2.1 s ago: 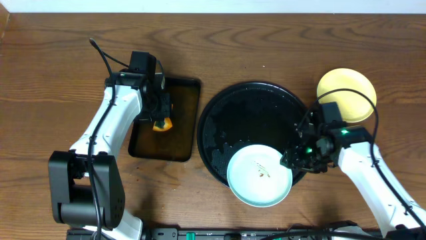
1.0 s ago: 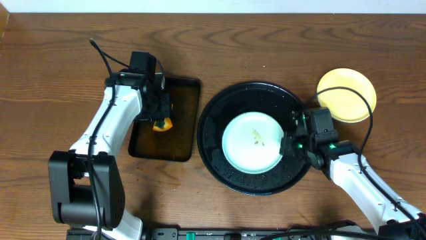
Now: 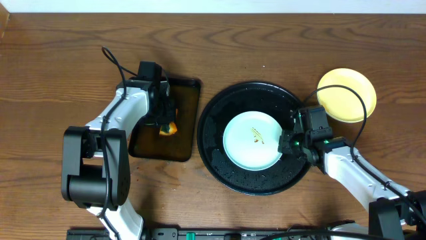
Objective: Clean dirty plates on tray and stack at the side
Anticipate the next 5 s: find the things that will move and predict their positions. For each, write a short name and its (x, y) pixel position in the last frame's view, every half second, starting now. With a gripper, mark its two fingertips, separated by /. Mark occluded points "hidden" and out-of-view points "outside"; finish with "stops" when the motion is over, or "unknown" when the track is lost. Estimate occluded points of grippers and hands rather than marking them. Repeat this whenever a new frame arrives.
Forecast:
orange and green sponge: (168, 122) (165, 110) (159, 85) (154, 60) (153, 54) (160, 80) (179, 105) (228, 117) (263, 139) (258, 136) (242, 127)
robot's left gripper: (165, 122)/(166, 121) (163, 111)/(164, 111) (156, 82)/(157, 82) (150, 57)/(152, 57) (143, 53)/(144, 53) (156, 96)/(157, 96) (171, 102)/(172, 102) (231, 118)/(232, 118) (262, 140)/(263, 141) (258, 136)/(259, 136) (234, 121)/(235, 121)

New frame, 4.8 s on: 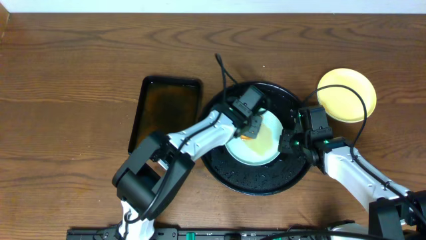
light green plate: (254, 137) (253, 136) (254, 136) (254, 136) (254, 136) (255, 136) (255, 137) (255, 134) (272, 116) (261, 108) (257, 103)
orange and green sponge: (250, 129) (233, 125) (186, 105) (171, 116) (161, 118) (169, 118) stops
robot's left gripper: (245, 122)/(246, 123) (228, 119)/(229, 119) (180, 101)/(181, 101) (167, 118)/(168, 118) (155, 115)/(156, 115) (166, 117)/(173, 117) (154, 114)/(173, 113) (152, 117)/(171, 115) stops
robot's right gripper: (284, 139)/(284, 139) (283, 141)/(285, 141) (283, 141)/(286, 142) (283, 141)/(285, 142) (283, 141)/(285, 142) (283, 141)/(285, 142) (284, 140)/(287, 140) (283, 133)/(283, 133) (300, 105)/(300, 105) (290, 93)/(290, 93) (279, 91)/(279, 91)

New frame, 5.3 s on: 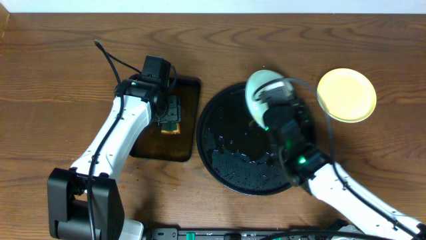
light green plate: (268, 101) (318, 85) (351, 78) (351, 88) (347, 95) stops
robot's left gripper: (150, 117)/(173, 115) (150, 117)/(173, 115) (150, 117)/(173, 115) (150, 117)/(173, 115) (150, 115)/(175, 114) (146, 130)/(171, 129) (137, 142)/(164, 140) (131, 145)/(159, 143) stops
robot's right gripper: (296, 92)/(296, 92) (349, 86)/(349, 86) (388, 95)/(388, 95) (366, 85)/(385, 101) (319, 101)/(350, 110) (305, 131)/(338, 134) (306, 140)/(340, 143) (314, 140)/(350, 143) (314, 141)/(350, 144) (318, 136)/(354, 138) (317, 131)/(354, 130)

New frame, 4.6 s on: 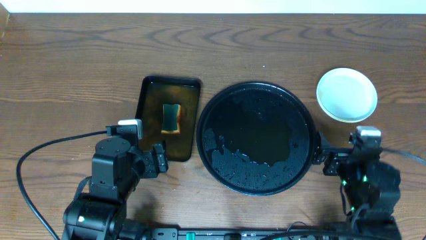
robot's left gripper: (130, 145)/(162, 143) (130, 145)/(162, 143) (130, 145)/(162, 143) (130, 145)/(162, 143) (130, 145)/(162, 143) (130, 145)/(162, 143) (130, 145)/(162, 143) (119, 150)/(151, 145) (107, 138)/(137, 131) (110, 140)/(142, 135) (110, 140)/(141, 135)
robot's right gripper: (319, 132)/(356, 134) (314, 133)/(352, 131) (299, 142)/(335, 132) (311, 136)/(349, 133) stops

